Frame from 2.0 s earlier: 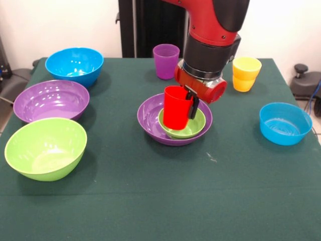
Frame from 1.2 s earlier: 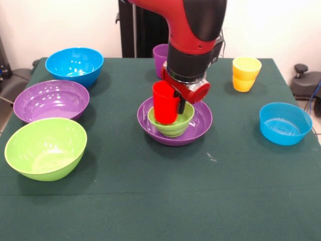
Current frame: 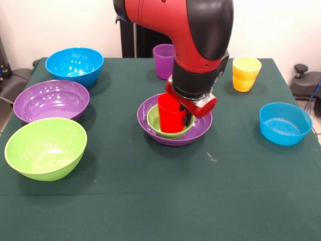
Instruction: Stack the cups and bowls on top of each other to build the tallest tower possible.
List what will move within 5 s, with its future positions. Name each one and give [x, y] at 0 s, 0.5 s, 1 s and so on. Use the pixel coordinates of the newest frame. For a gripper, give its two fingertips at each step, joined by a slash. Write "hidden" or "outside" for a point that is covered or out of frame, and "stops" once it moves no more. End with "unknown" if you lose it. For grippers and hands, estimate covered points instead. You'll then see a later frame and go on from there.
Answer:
red cup: [172, 114] [178, 117] [179, 118] [178, 118] [178, 118] [177, 118] [177, 109] [177, 107] [177, 106] [174, 117] [178, 117]
small green bowl: [171, 121] [176, 121] [178, 121] [178, 122] stops
gripper: [184, 124]/[184, 124] [188, 129]/[188, 129] [189, 131]/[189, 131] [189, 131]/[189, 131] [189, 131]/[189, 131] [189, 128]/[189, 128] [189, 119]/[189, 119] [189, 117]/[189, 117] [189, 116]/[189, 116] [197, 121]/[184, 110] [198, 121]/[185, 110]

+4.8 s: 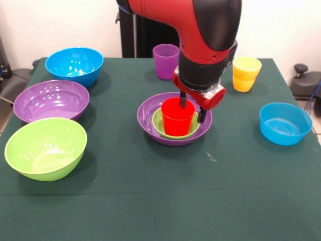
gripper: [198, 121]/[185, 110] [198, 121]/[185, 110] [197, 116]/[184, 104] [204, 106]/[189, 95] [223, 119]/[204, 107] [242, 155]/[222, 143] [246, 190]/[228, 177] [250, 203]/[231, 191] [268, 197]/[247, 184] [288, 198]/[263, 184] [273, 178]/[249, 163]

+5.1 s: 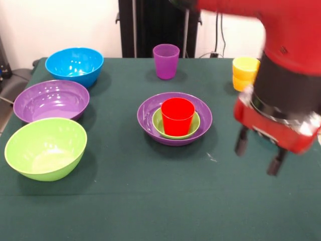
gripper: [264, 170]/[240, 155] [194, 112]/[176, 99] [161, 88]/[147, 77] [149, 85]/[136, 74] [151, 78]/[139, 68] [148, 76]/[136, 68] [135, 77]/[123, 69] [132, 69]/[120, 62] [137, 70]/[125, 63] [117, 73]/[104, 66] [100, 75]/[87, 67]

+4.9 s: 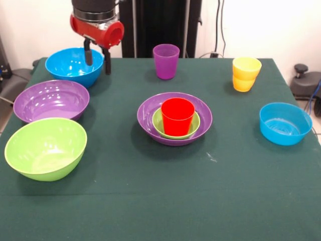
large blue bowl: [74, 67] [74, 67] [74, 67] [74, 67] [74, 67] [74, 67] [74, 67] [80, 66] [87, 61] [91, 56] [88, 57]
gripper: [105, 74]/[92, 66] [99, 80]/[85, 72] [104, 87]/[91, 80] [110, 79]/[96, 73] [105, 74]/[91, 67] [109, 69]/[95, 63] [115, 63]/[101, 58] [112, 66]/[99, 62] [118, 74]/[106, 70] [119, 76]/[107, 73] [116, 76]/[104, 73]

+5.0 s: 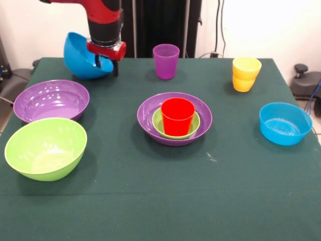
large blue bowl: [87, 57] [71, 64] [71, 65] [71, 65] [66, 65] [62, 65] [62, 65] [64, 65] [76, 65] [88, 70] [78, 85]
shallow purple bowl: [52, 103] [52, 103] [52, 103] [52, 103] [52, 103] [52, 103] [52, 103] [52, 103] [51, 104] [47, 106] [43, 107]
gripper: [114, 76]/[102, 72] [102, 72]/[89, 67] [95, 79]/[82, 74] [97, 81]/[84, 76] [86, 77]/[85, 76] [79, 75]/[79, 75] [79, 77]/[78, 76] [81, 73]/[81, 73] [99, 72]/[99, 72] [112, 80]/[112, 80] [110, 93]/[110, 93]

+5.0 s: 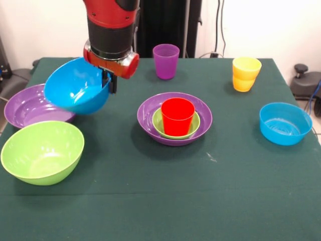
large blue bowl: [78, 85] [76, 87] [108, 88] [150, 94] [174, 97] [162, 95] [155, 97] [157, 119] [161, 110] [165, 97] [154, 77]
gripper: [110, 92]/[110, 92] [111, 97]/[111, 97] [137, 97]/[137, 97] [184, 101]/[184, 101] [208, 110]/[208, 110] [197, 105]/[197, 105] [192, 106]/[192, 106] [195, 125]/[195, 125] [196, 124]/[196, 124] [196, 111]/[196, 111] [190, 97]/[190, 97]

